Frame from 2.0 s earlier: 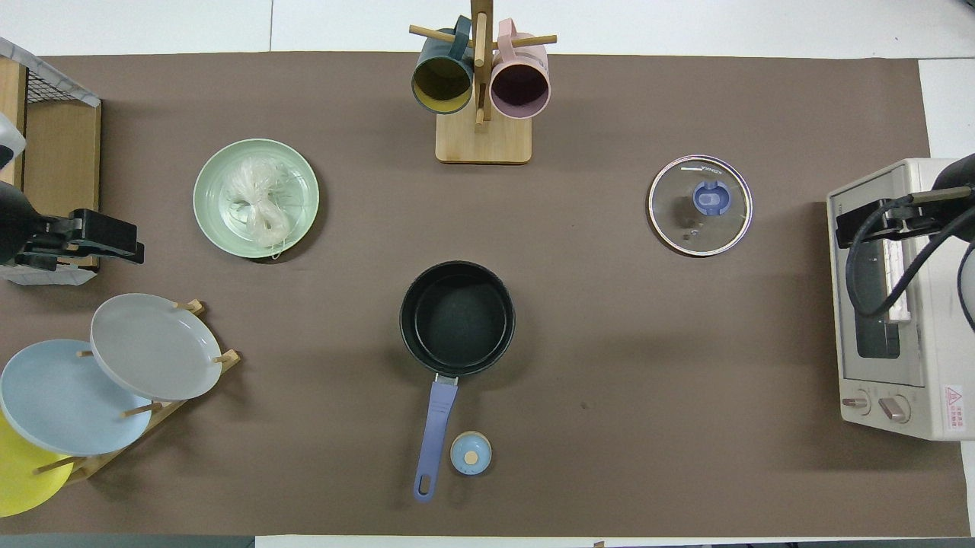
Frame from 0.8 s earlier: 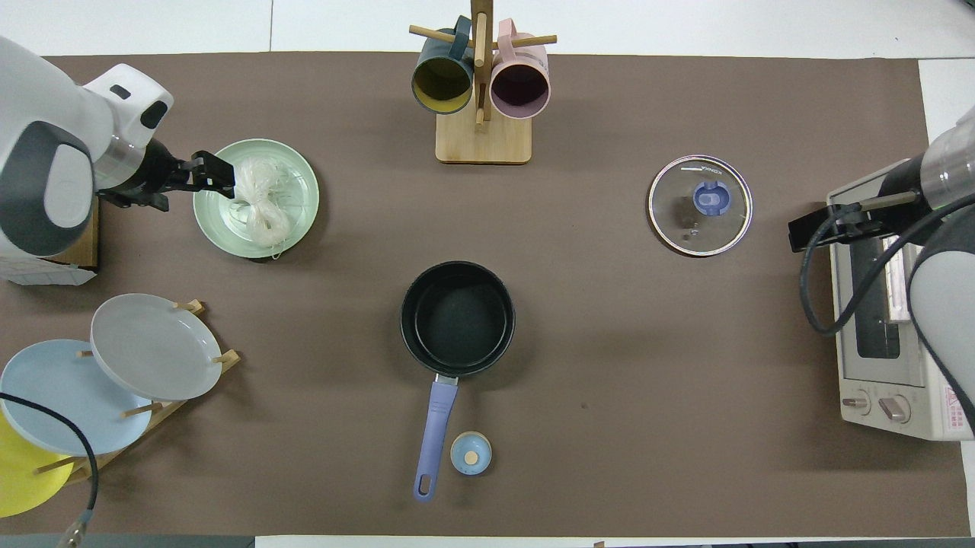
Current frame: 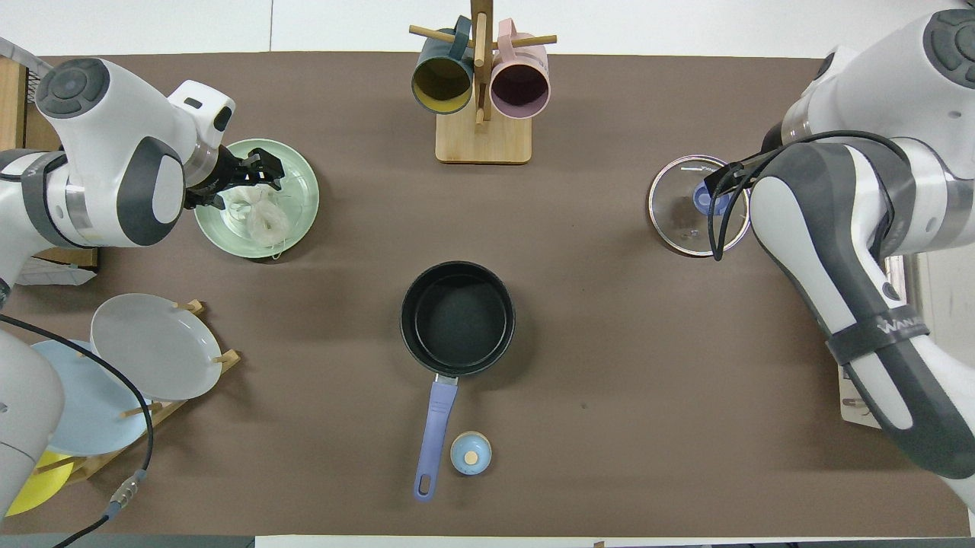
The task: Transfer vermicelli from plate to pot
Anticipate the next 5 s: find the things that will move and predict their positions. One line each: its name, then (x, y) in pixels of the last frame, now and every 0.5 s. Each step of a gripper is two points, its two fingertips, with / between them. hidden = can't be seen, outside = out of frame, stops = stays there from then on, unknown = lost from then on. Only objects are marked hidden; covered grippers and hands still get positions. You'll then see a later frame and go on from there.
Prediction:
white vermicelli bundle: (259, 199) (259, 200) (259, 198) (249, 166) (316, 217) (421, 295) (447, 320) (456, 325) stops
glass lid with blue knob: (699, 205) (699, 205) (699, 205) (699, 205) (699, 205) (698, 205) (701, 203) (701, 205) (693, 205) (674, 210) (620, 228)
robot's left gripper: (273, 183)/(221, 201) (280, 191)/(234, 208) (268, 198)/(253, 204) (251, 162)/(236, 169) (331, 212)/(311, 223) (427, 290)/(410, 298) (448, 311)/(432, 318) (457, 314)/(442, 321) (461, 322)/(446, 328) (461, 308)/(413, 326) (298, 255)/(225, 273)
robot's right gripper: (773, 169)/(714, 189) (751, 176)/(698, 192) (730, 182)/(679, 198) (724, 188)/(677, 203) (724, 189)/(678, 203) (718, 191)/(682, 202) (715, 193)/(685, 203) (715, 194)/(685, 204) (707, 194)/(676, 204) (693, 197)/(661, 210) (639, 215)/(604, 225)

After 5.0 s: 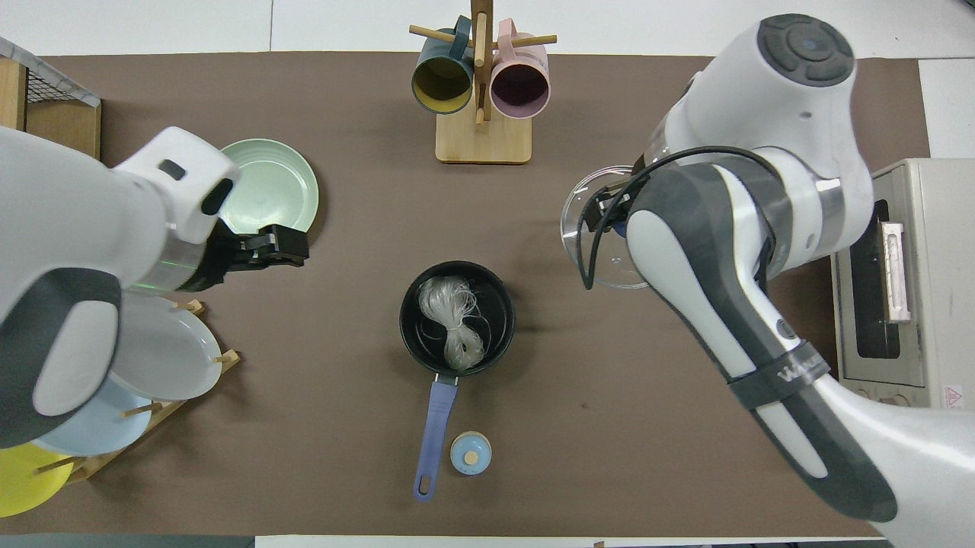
glass lid with blue knob: (622, 227) (529, 269) hidden hidden hidden (452, 317) stops
robot's left gripper: (301, 256)/(228, 273) (177, 240)/(105, 248) (181, 251)/(107, 256) (147, 230)/(68, 237) (164, 229)/(89, 236) (166, 227)/(88, 235) (159, 230)/(80, 238) (158, 230)/(79, 239) (149, 231)/(70, 240) stops
robot's right gripper: (641, 214)/(605, 224) (543, 261)/(504, 265) (464, 303)/(424, 306) (459, 299)/(420, 303) (463, 298)/(425, 302) (469, 301)/(432, 304) stops

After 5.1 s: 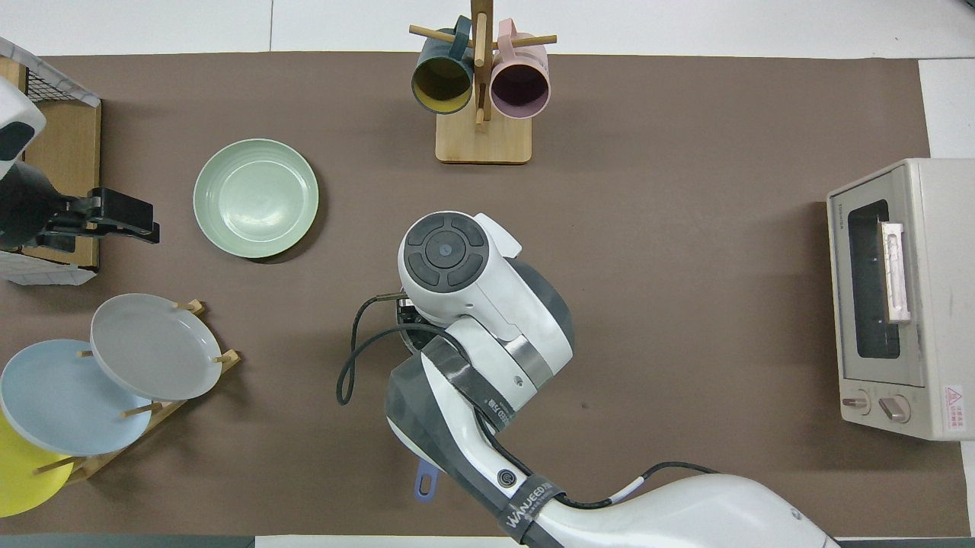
robot's right gripper: (472, 307)/(435, 310) (475, 308)/(438, 310) (473, 310)/(436, 312) (472, 311)/(435, 313) (480, 310)/(427, 313) (488, 287)/(425, 288) (606, 241)/(533, 240) (815, 227)/(733, 232) (885, 218)/(803, 234) (923, 221)/(841, 232) (932, 221)/(848, 231)

